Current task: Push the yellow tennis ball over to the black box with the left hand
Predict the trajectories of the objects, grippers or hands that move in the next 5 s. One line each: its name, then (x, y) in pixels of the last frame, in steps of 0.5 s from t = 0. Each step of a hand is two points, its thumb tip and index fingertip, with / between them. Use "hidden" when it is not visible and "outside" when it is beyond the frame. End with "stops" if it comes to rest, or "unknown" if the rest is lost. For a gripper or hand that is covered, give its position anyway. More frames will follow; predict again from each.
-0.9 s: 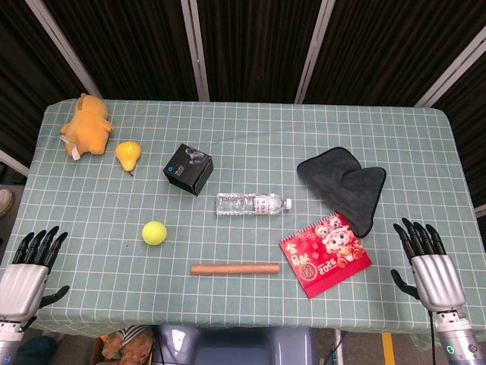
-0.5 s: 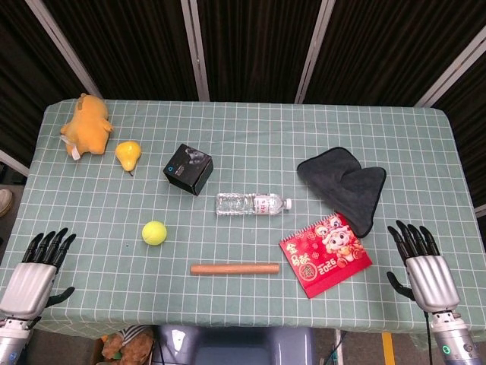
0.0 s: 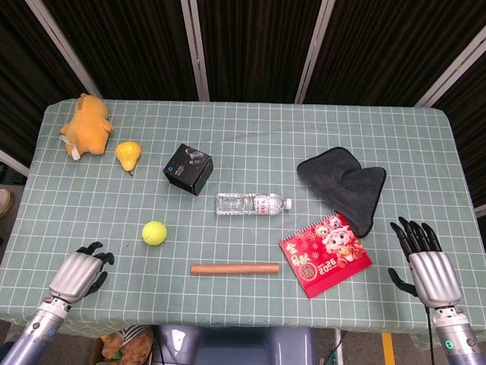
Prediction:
yellow tennis ball: (154, 233) (154, 233) (157, 229) (163, 217) (163, 214) (163, 207) (168, 198) (173, 182) hidden hidden hidden
left robot hand: (106, 273)/(112, 262) (139, 269)/(143, 262) (150, 265)/(155, 256) (158, 257)/(166, 244) (156, 253)/(166, 238) (156, 242)/(165, 227) (160, 231)/(170, 215) (165, 219)/(177, 199) (168, 214)/(181, 190) (163, 228)/(182, 193) (116, 268)/(127, 218)
right robot hand: (390, 269)/(392, 224) (396, 268)/(399, 221) (401, 265)/(406, 219) (403, 265)/(409, 218) (407, 265)/(414, 217) (407, 263)/(414, 216) (408, 261)/(416, 213) (408, 261)/(416, 214) (406, 261)/(414, 214) (406, 262)/(412, 215) (400, 262)/(405, 217)

